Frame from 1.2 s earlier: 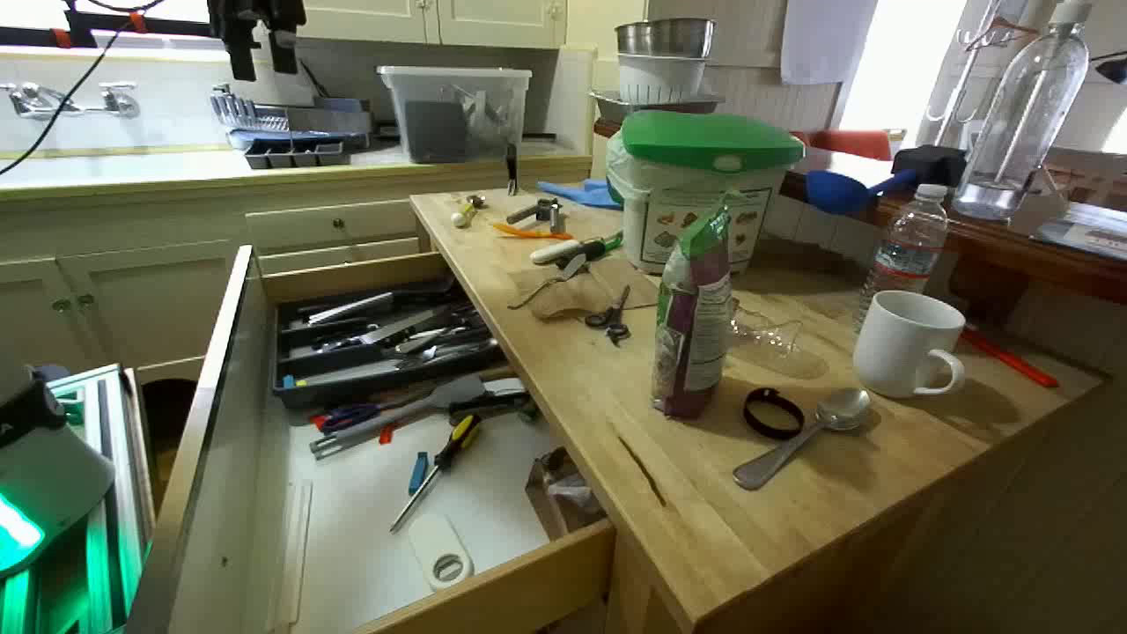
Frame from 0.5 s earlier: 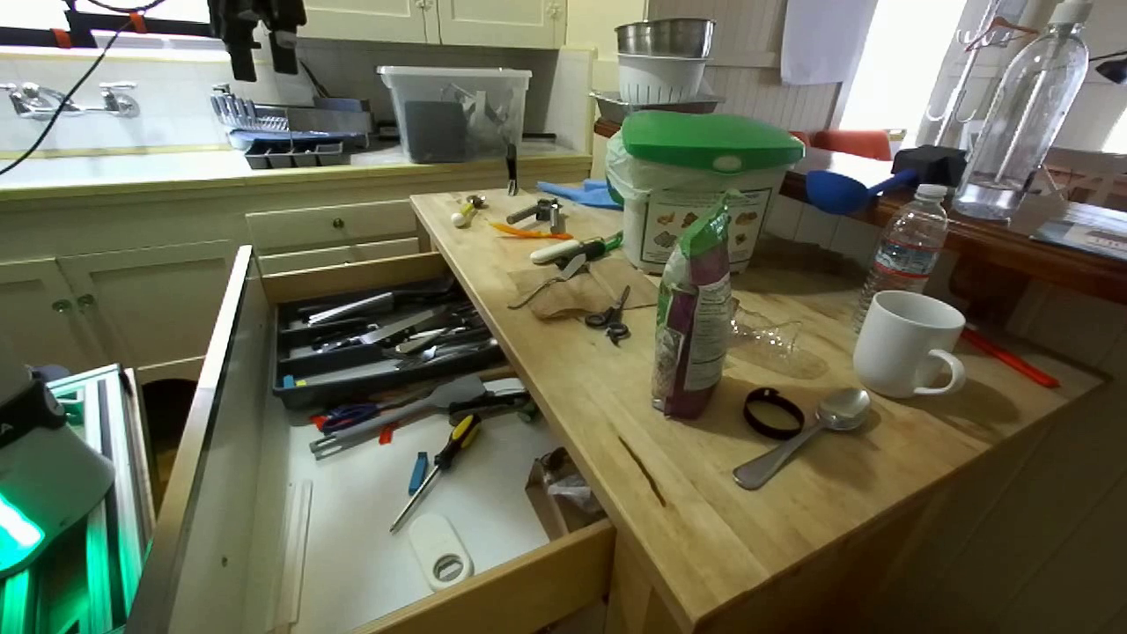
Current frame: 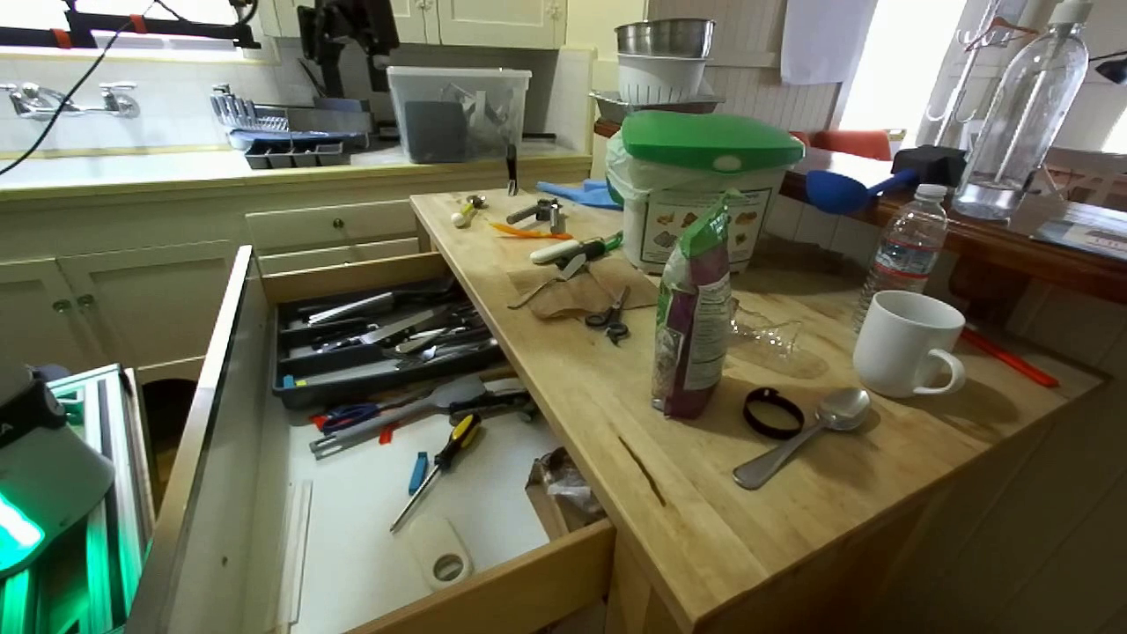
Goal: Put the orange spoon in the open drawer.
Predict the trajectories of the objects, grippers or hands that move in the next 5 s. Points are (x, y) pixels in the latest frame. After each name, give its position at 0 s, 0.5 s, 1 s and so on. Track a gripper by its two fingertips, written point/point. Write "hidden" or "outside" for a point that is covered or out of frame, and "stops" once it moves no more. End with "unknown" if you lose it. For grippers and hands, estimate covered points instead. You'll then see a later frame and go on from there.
orange spoon: (530, 232) (530, 232) (530, 232) (530, 232) (530, 232) (530, 232) (530, 232) (530, 233) (519, 228) (466, 198) (399, 185)
gripper: (384, 92)/(341, 98) (476, 98)/(435, 98) (509, 151)/(482, 144) (517, 168)/(494, 159) (523, 201)/(506, 188) (535, 229)/(524, 215) (537, 231)/(530, 222) (537, 238)/(529, 228) (538, 238)/(536, 235) (472, 206)/(470, 203) (414, 191)/(414, 187)

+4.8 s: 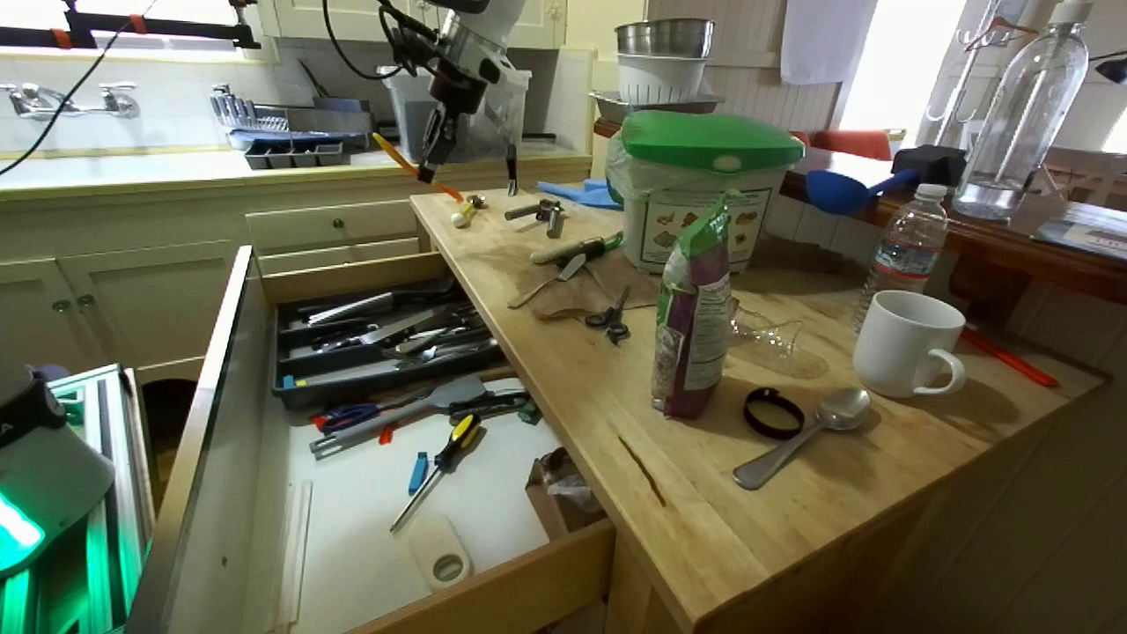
orange spoon: (417, 171) (371, 207) (378, 257) (388, 308) (398, 347) (414, 362) (437, 382) (437, 380) (439, 383) (440, 393) (447, 412)
gripper: (426, 183)/(426, 180) (383, 219)/(384, 216) (353, 263)/(355, 259) (394, 324)/(396, 319) (405, 359)/(407, 352) (425, 372)/(426, 366) (456, 385)/(455, 380) (446, 383)/(445, 378) (450, 390)/(447, 385) (451, 392)/(444, 377) (411, 323)/(399, 299)

